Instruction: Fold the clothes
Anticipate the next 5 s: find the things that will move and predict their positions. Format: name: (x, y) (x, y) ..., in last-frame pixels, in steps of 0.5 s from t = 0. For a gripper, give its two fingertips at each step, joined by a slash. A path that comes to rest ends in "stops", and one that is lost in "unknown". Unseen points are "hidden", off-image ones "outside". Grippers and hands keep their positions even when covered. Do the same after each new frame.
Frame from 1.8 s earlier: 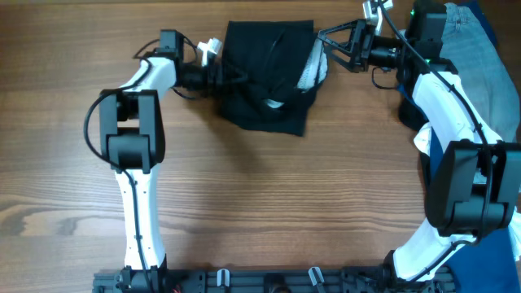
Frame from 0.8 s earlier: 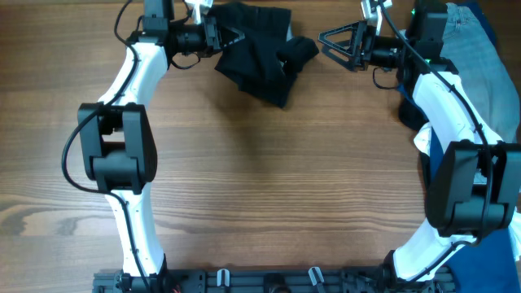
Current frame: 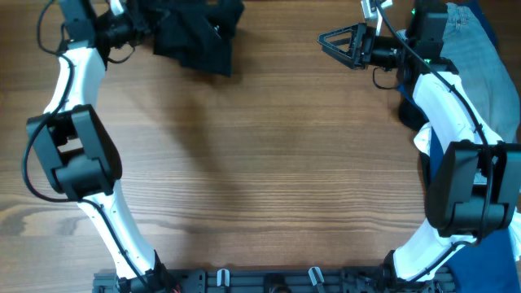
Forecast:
black folded garment: (195, 30) (134, 34) (102, 47) (70, 59) (13, 42) (10, 28) (29, 42) (52, 42) (70, 37) (93, 35) (134, 39)
robot's left gripper: (169, 12)/(169, 12) (120, 1)/(120, 1) (81, 15)/(81, 15) (59, 28)/(59, 28) outside outside (36, 19)/(36, 19) (97, 15)/(97, 15) (116, 1)/(116, 1) (99, 7)/(99, 7) (160, 44)/(160, 44)
robot's right gripper: (319, 40)/(323, 48) (319, 41)/(323, 47) (314, 43)/(318, 48) (306, 46)/(310, 51) (303, 49)/(308, 55) (292, 57)/(296, 65) (292, 59)/(294, 67) stops

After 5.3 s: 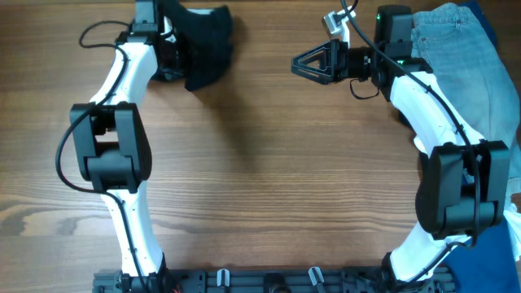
black folded garment: (187, 43) (208, 63) (192, 57) (179, 53) (178, 55) (182, 52) (181, 53) (180, 52) (171, 53) (158, 55) (160, 50)
robot's left gripper: (199, 62)/(199, 62) (211, 83)/(211, 83) (171, 72)/(172, 72) (165, 80)/(166, 79) (142, 95)/(172, 76) (168, 70)/(201, 52) (172, 68)/(206, 48) (190, 45)/(190, 45) (186, 80)/(186, 80) (125, 100)/(125, 100) (175, 77)/(189, 68)

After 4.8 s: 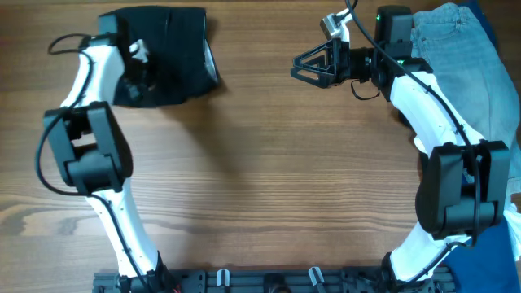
black folded garment: (160, 55) (161, 42) (163, 48) (163, 47) (163, 48) (161, 52) (150, 58) (103, 78) (62, 85) (46, 67) (54, 59)
robot's left gripper: (162, 91)/(174, 83) (178, 26)/(178, 26) (195, 70)/(224, 58) (199, 15)/(233, 12) (161, 43)/(196, 38) (139, 74)/(173, 66) (138, 85)/(169, 71) (85, 116)/(110, 92) (54, 127)/(77, 99) (33, 104)/(53, 75) (58, 82)/(79, 55)

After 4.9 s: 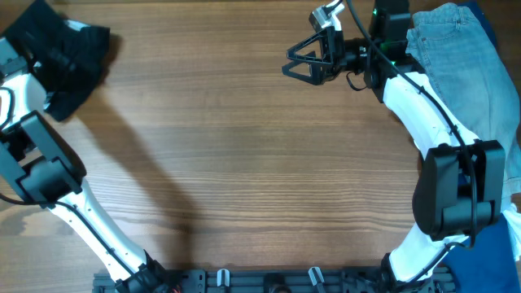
robot's left gripper: (50, 91)/(71, 64) (34, 43)/(58, 13) outside outside outside outside outside outside outside outside outside
robot's right gripper: (288, 56)/(283, 71) (286, 50)/(283, 64) (294, 16)/(315, 19) outside outside outside (419, 40)/(470, 40) (389, 89)/(435, 96) (439, 156)/(487, 149) (416, 198)/(466, 207) outside

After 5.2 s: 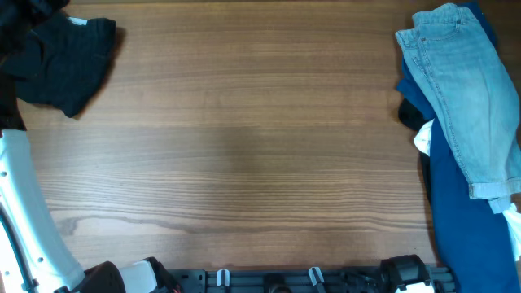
robot's left gripper: outside outside outside outside outside/(129, 6) (109, 39)/(160, 62) (133, 114)/(180, 134) (150, 139)/(195, 158) (147, 151)/(191, 162) stops
robot's right gripper: outside outside outside outside/(515, 226) (454, 150)/(419, 171) (432, 154)/(401, 172) stops

